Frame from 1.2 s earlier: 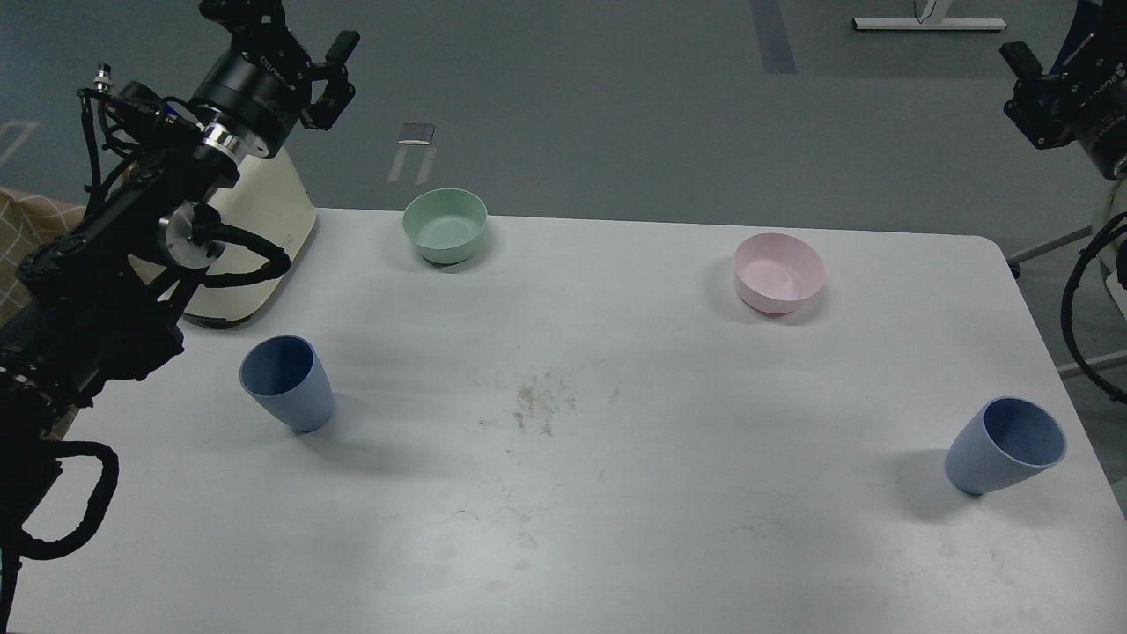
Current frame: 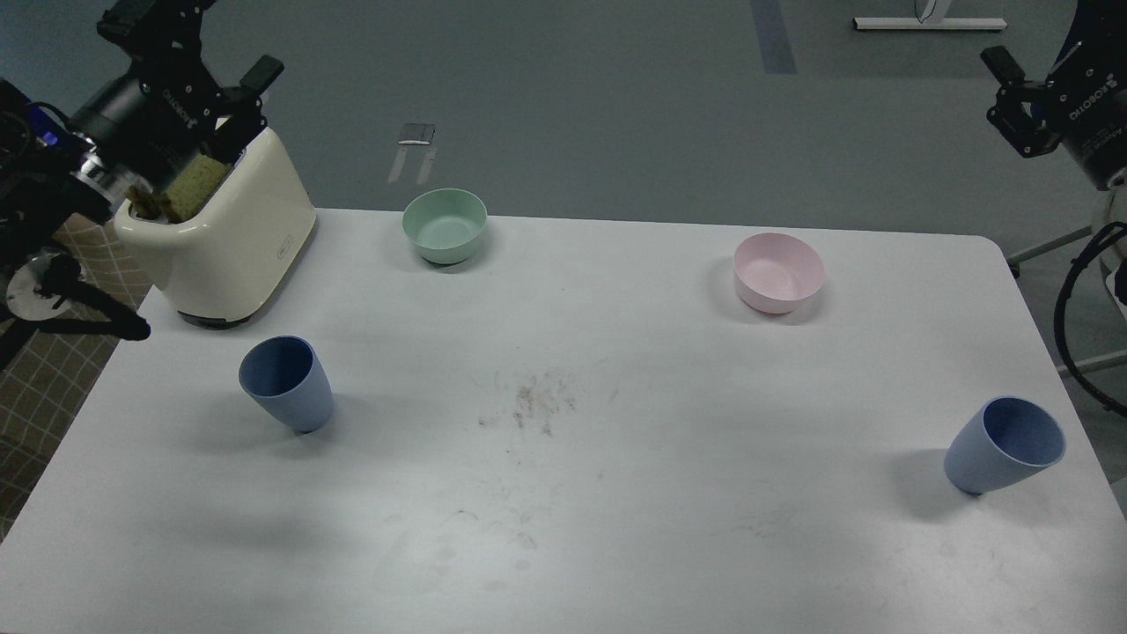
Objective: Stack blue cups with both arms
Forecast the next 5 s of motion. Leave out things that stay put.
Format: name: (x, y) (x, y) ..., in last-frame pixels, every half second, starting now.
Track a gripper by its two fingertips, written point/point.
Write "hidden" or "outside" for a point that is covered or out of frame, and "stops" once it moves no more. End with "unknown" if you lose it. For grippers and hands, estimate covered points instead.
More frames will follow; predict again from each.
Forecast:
blue cup: (289, 384) (289, 384) (291, 384) (334, 341) (394, 281) (526, 335) (570, 379) (574, 385) stops
robot's left gripper: outside/(263, 71) (242, 229)/(193, 231) (286, 348)/(246, 325) (273, 349)/(273, 349) (355, 255)/(355, 255) (557, 319)/(557, 319) (578, 346)/(577, 344) (594, 354)/(560, 302) outside/(456, 36) outside/(321, 27) outside/(320, 31)
robot's right gripper: outside/(993, 47) outside/(996, 60) outside/(1030, 61) outside/(1030, 68) outside/(1112, 97) outside outside outside outside (1038, 356)/(1109, 366) (1023, 426)/(1040, 426)

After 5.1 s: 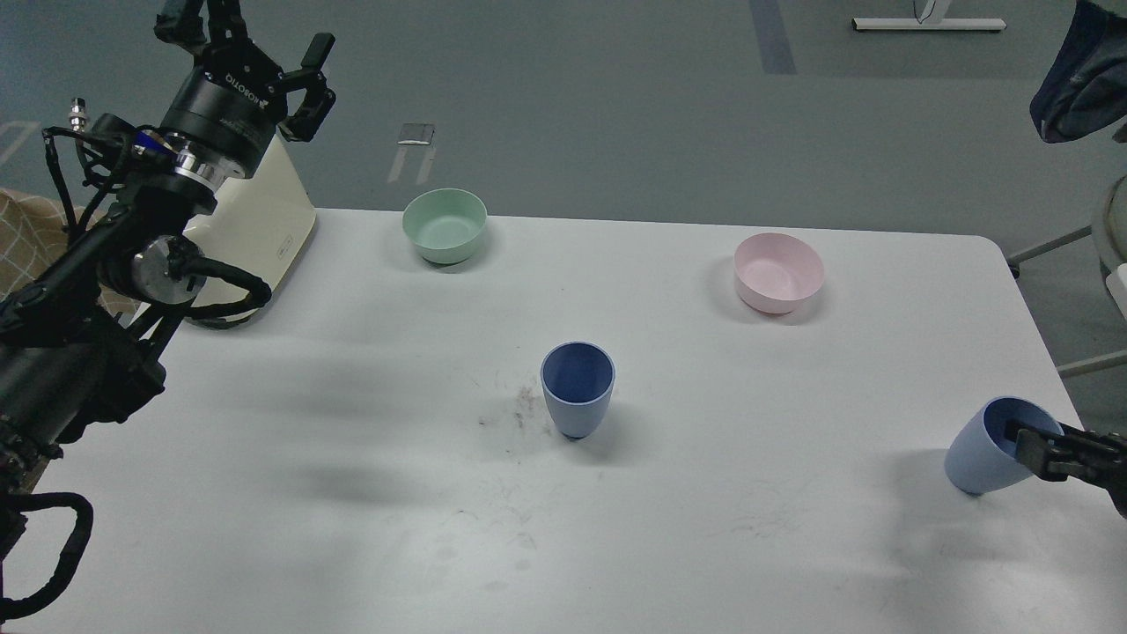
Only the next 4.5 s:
blue cup: (1004, 446) (932, 319) (840, 145) (626, 233) (592, 300) (593, 326) (590, 349) (579, 362) (569, 367) (565, 363)
robot's right gripper: (1023, 431)/(1027, 431) (1032, 384)/(1032, 384) (836, 138)/(836, 138) (577, 229)/(577, 229) (619, 281)/(619, 281) (624, 303)/(624, 303) (617, 326)/(625, 320) (587, 335)/(623, 309) (678, 75)/(738, 80) outside

